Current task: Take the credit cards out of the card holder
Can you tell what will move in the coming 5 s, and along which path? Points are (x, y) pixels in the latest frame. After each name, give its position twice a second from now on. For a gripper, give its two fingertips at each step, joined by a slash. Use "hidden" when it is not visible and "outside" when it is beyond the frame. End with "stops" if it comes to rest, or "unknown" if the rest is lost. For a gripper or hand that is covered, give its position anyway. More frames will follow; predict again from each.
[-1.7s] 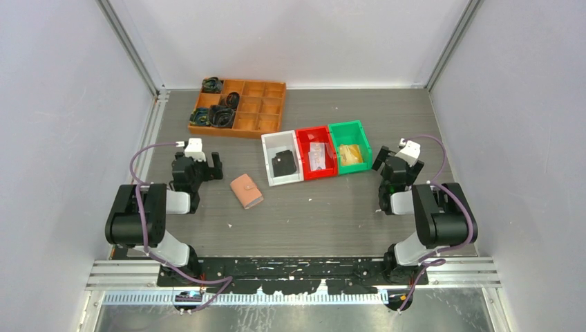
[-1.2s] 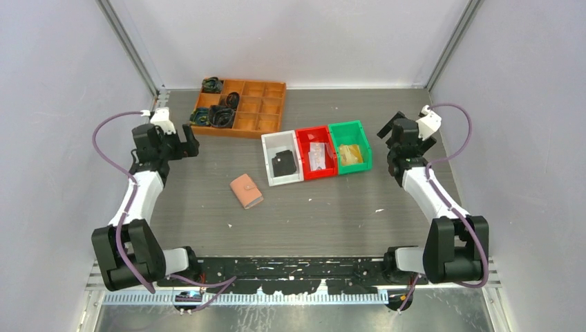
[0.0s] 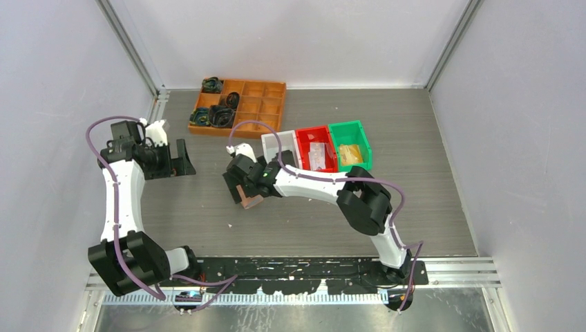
tan leather card holder: (246, 191) (246, 191) (246, 191) (234, 174) (222, 167) (215, 165) (214, 169) (213, 172) (214, 173) (214, 173) (227, 190)
robot's left gripper: (168, 175)/(194, 171) (171, 175)/(196, 171) (173, 176)/(198, 171) (185, 176)/(205, 165) (199, 172)/(212, 163) (203, 171)/(209, 166) stops
robot's right gripper: (239, 194)/(263, 182) (241, 203)/(262, 190) (240, 204)/(257, 192) (233, 192)/(250, 181) (215, 184)/(234, 173) (210, 185)/(228, 173) (206, 187)/(230, 172) (216, 162)/(237, 153) (212, 171)/(229, 163) (214, 170)/(225, 165) (222, 168)/(223, 168)

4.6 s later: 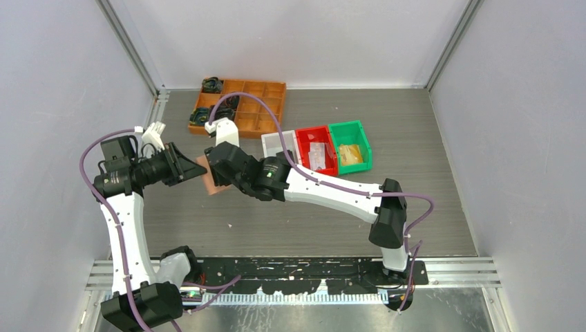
tan leather card holder: (214, 173) (229, 193) (244, 190) (251, 189) (251, 189) (250, 190) (247, 185) (242, 176) (244, 174) (246, 172) (248, 162)
robot's left gripper: (202, 170)/(205, 169) (203, 170)/(205, 169) (199, 168)/(208, 165) (224, 181)/(245, 197) (246, 178)/(257, 202) (246, 183)/(255, 201) (244, 178)/(252, 189) (237, 173)/(244, 189) (236, 168)/(243, 186) (237, 166)/(244, 185) (229, 158)/(241, 188)
robot's right gripper: (214, 170)/(225, 165) (223, 168)/(223, 168) (234, 173)/(242, 170) (282, 175)/(311, 170) (322, 158)/(349, 164) (323, 158)/(349, 164) (306, 161)/(330, 165) (270, 157)/(285, 164) (250, 165)/(269, 171) (244, 173)/(255, 177) (257, 163)/(263, 166)

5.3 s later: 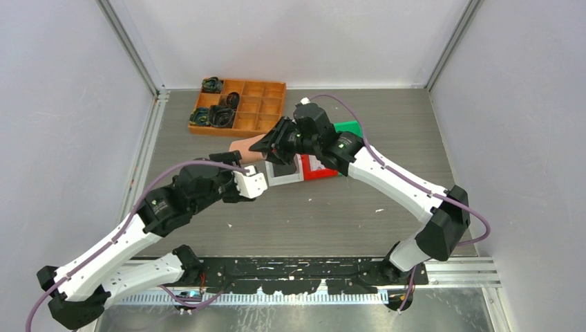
tan leather card holder: (249, 149) (244, 149) (239, 146) (238, 147) (239, 156) (236, 158) (237, 158) (238, 157) (242, 156) (253, 166) (290, 191)
robot's left gripper: (236, 154)/(245, 180) (239, 149)/(242, 158) (235, 144)/(240, 149) (236, 153)/(240, 154) (235, 164)/(239, 166) (234, 161)/(238, 164) (231, 161)/(235, 164) (231, 160)/(235, 164) (240, 161)/(243, 163) (240, 161)/(245, 167) (232, 163)/(243, 176)
robot's right gripper: (251, 151)/(256, 156) (245, 152)/(250, 158) (273, 129)/(287, 141) (260, 152)/(277, 156) (245, 156)/(261, 159) (241, 162)/(251, 164) (246, 163)/(247, 163) (253, 166)/(267, 168) (253, 168)/(270, 168) (258, 167)/(259, 167) (274, 173)/(275, 173)

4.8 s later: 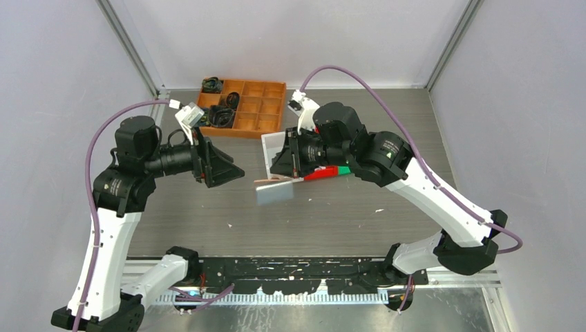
tan leather card holder: (276, 188) (282, 195) (270, 203) (260, 216) (259, 216) (260, 202) (261, 193) (262, 185) stops
robot's left gripper: (234, 160)/(244, 171) (230, 179)/(240, 198) (233, 182)/(243, 206) (247, 192)/(249, 214) (252, 202)/(252, 204) (253, 193)/(253, 194) (255, 187)/(255, 188) (256, 182)/(256, 183) (256, 177)/(256, 177) (256, 178)/(256, 178) (254, 175)/(252, 180)
robot's right gripper: (272, 170)/(273, 169) (267, 186)/(268, 186) (251, 190)/(252, 189) (239, 199)/(240, 198) (234, 202)/(244, 189) (280, 209)/(296, 185) (283, 219)/(294, 191) (274, 208)/(285, 181) (270, 196)/(275, 182) (262, 195)/(268, 172) (263, 185)/(263, 184)

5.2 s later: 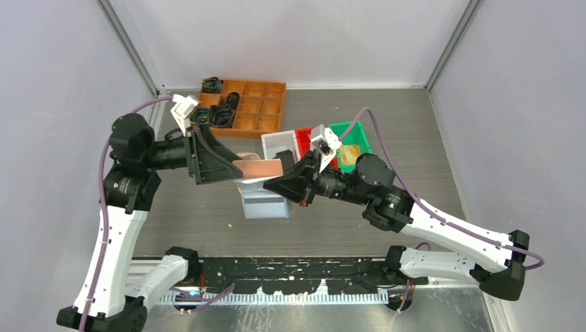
tan leather card holder: (262, 187) (256, 182) (244, 180) (246, 168) (246, 160) (245, 156) (243, 160) (245, 169) (249, 177) (253, 193) (251, 207)
robot's left gripper: (244, 162)/(243, 172) (234, 174)/(233, 187) (235, 172)/(235, 173) (238, 156)/(238, 156) (237, 150)/(237, 150) (235, 150)/(235, 150) (234, 158)/(234, 158) (234, 164)/(233, 164) (229, 153)/(234, 163) (228, 149)/(233, 162) (228, 177)/(233, 200)
robot's right gripper: (264, 183)/(264, 182) (255, 175)/(255, 175) (243, 177)/(245, 173) (263, 192)/(265, 182) (264, 190)/(266, 184) (260, 182)/(265, 175) (256, 173)/(263, 165) (247, 166)/(252, 160) (259, 171)/(259, 170) (261, 188)/(262, 187) (250, 202)/(251, 200)

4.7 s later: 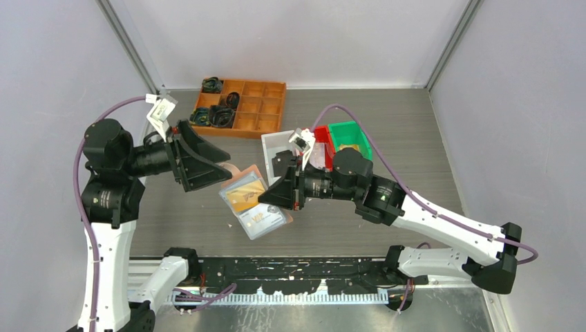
tan leather card holder: (255, 202) (248, 210) (250, 220) (251, 224) (251, 224) (246, 218) (245, 205) (249, 204) (251, 208) (254, 208) (256, 206)
robot's left gripper: (230, 156)/(232, 172) (227, 188)/(232, 213) (217, 179)/(228, 209) (229, 192)/(233, 217) (236, 213)/(236, 228) (239, 218)/(240, 220) (243, 205)/(243, 207) (243, 199)/(243, 205) (244, 201)/(244, 211) (242, 209)/(243, 217) (243, 212)/(243, 215)
robot's right gripper: (259, 197)/(260, 196) (246, 206)/(247, 205) (248, 216)/(248, 214) (250, 220)/(250, 218) (247, 219)/(247, 217) (245, 216)/(247, 209) (257, 209)/(261, 193) (262, 204)/(263, 201) stops

